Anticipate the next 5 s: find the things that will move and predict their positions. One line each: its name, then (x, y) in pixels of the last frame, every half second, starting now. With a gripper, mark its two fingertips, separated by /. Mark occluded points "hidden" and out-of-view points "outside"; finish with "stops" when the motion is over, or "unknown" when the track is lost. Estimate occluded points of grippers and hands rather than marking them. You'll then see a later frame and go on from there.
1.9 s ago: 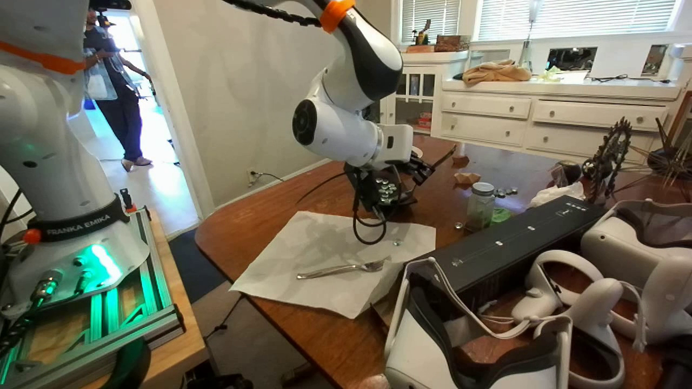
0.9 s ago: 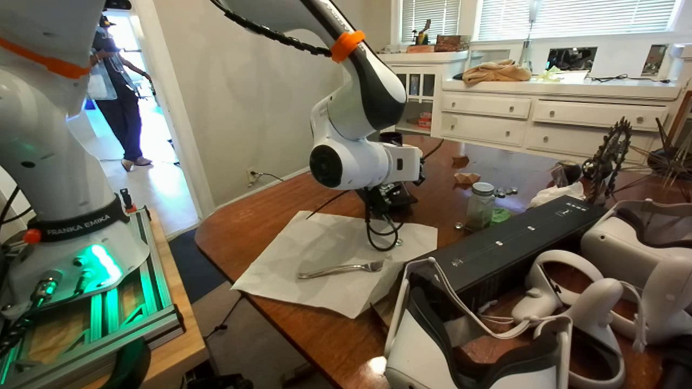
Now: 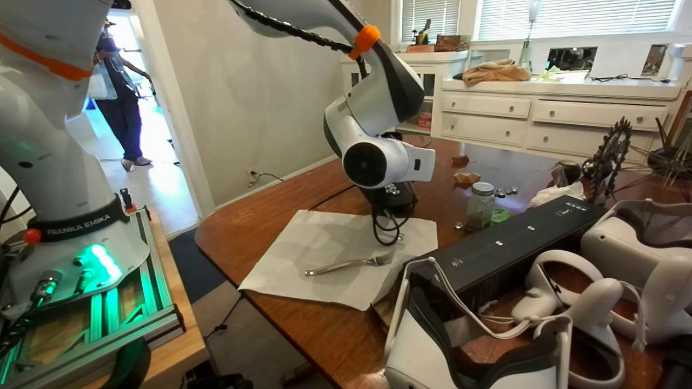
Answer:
metal spoon: hidden hidden hidden (416, 181) (413, 176) (411, 171) (411, 170) (416, 168) (418, 168) stops
black rectangular dish with glass beads: (388, 192) (388, 192) (387, 191) (387, 191) (388, 188) (389, 187) (391, 187) (397, 187) (400, 186) stops
small bottle with light blue cap: (480, 205) (480, 205) (480, 205) (480, 205) (480, 205) (482, 205) (487, 205) (493, 203) stops
gripper: (407, 159)/(405, 158) (418, 164)/(416, 162) (430, 161)/(428, 160) (432, 160)/(430, 159) (429, 152)/(428, 151) (415, 147)/(413, 146) (410, 154)/(408, 154) (411, 154)/(409, 153) (413, 155)/(411, 155) (415, 157)/(414, 157) (420, 161)/(418, 160)

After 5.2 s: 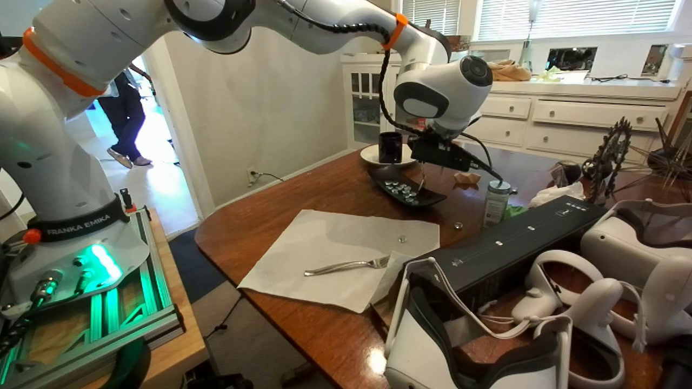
metal spoon: (425, 169) (427, 167) (426, 169) (424, 173) (424, 171) (426, 169) (429, 166) (427, 166) (422, 167) (416, 167) (406, 168)
gripper: (421, 162)/(420, 162) (425, 160)/(424, 160) (424, 163)/(422, 162) (419, 167)/(418, 166) (418, 166)/(416, 165) (424, 170)/(422, 169) (426, 168)/(424, 167) (424, 166)/(422, 165) (421, 165)/(419, 164) (414, 163)/(413, 162) (402, 165)/(401, 164)

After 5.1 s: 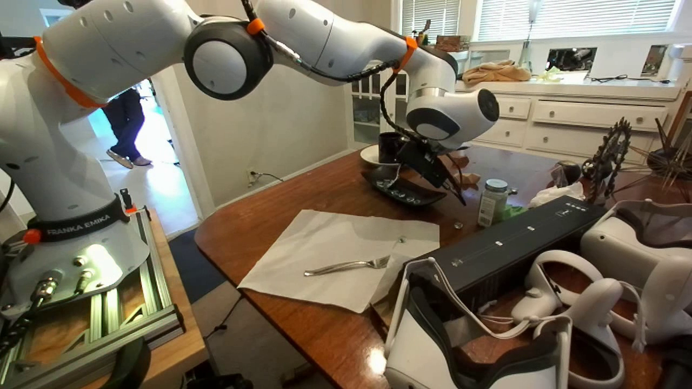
metal spoon: (404, 168) (399, 168) (400, 163) (406, 149) (408, 132) (409, 127) (410, 127) (406, 117) (401, 103) (399, 98) (399, 97)
gripper: (401, 165)/(400, 164) (396, 164)/(395, 163) (398, 158)/(397, 156) (403, 147)/(403, 145) (406, 125)/(406, 123) (406, 125)/(406, 124) (408, 125)/(407, 123) (405, 112)/(405, 110) (398, 98)/(397, 96) stops

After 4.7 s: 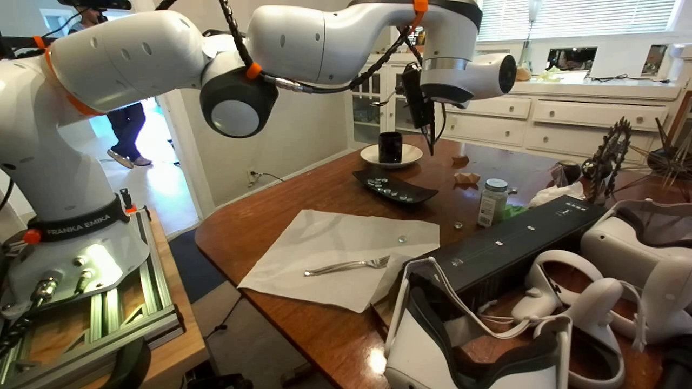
metal spoon: (399, 97) (399, 97) (401, 99) (405, 102) (405, 105) (406, 107) stops
gripper: (397, 93)/(397, 92) (397, 93)/(397, 91) (399, 94)/(398, 92) (412, 95)/(411, 94) (410, 95)/(409, 93) (410, 98)/(410, 97) (412, 101)/(412, 100) (416, 104)/(416, 102) (416, 105)/(415, 103) stops

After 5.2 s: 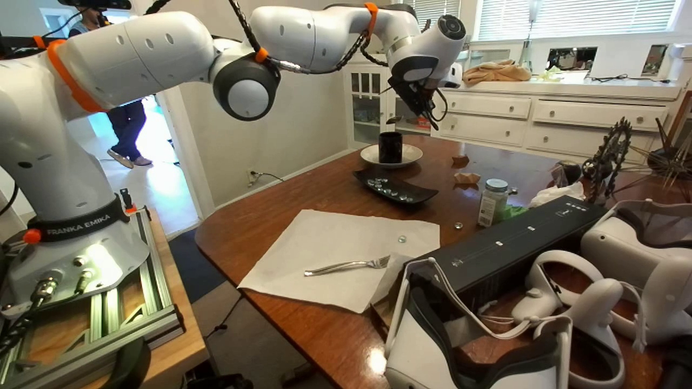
metal spoon: (409, 110) (408, 111) (407, 108) (406, 97) (412, 85) (417, 82) (420, 100) (428, 120) (450, 134) (461, 140) (455, 150)
gripper: (413, 111)/(412, 110) (411, 113)/(410, 112) (411, 112)/(410, 111) (408, 94)/(407, 93) (425, 63)/(425, 62) (430, 78)/(430, 77) (423, 100)/(423, 98) (423, 121)/(423, 119) (451, 138)/(451, 136) (469, 143)/(469, 141) (459, 151)/(459, 150)

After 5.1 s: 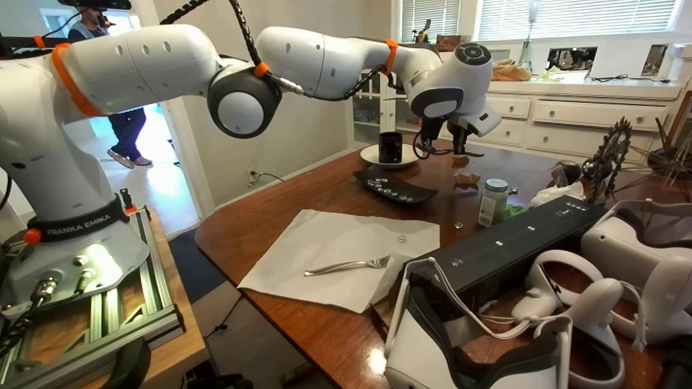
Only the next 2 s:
metal spoon: (453, 153) (450, 160) (447, 167) (444, 174) (442, 173)
gripper: (456, 155)/(457, 153) (451, 168)/(451, 167) (450, 173)/(450, 170) (453, 173)/(453, 156) (424, 138)/(423, 118)

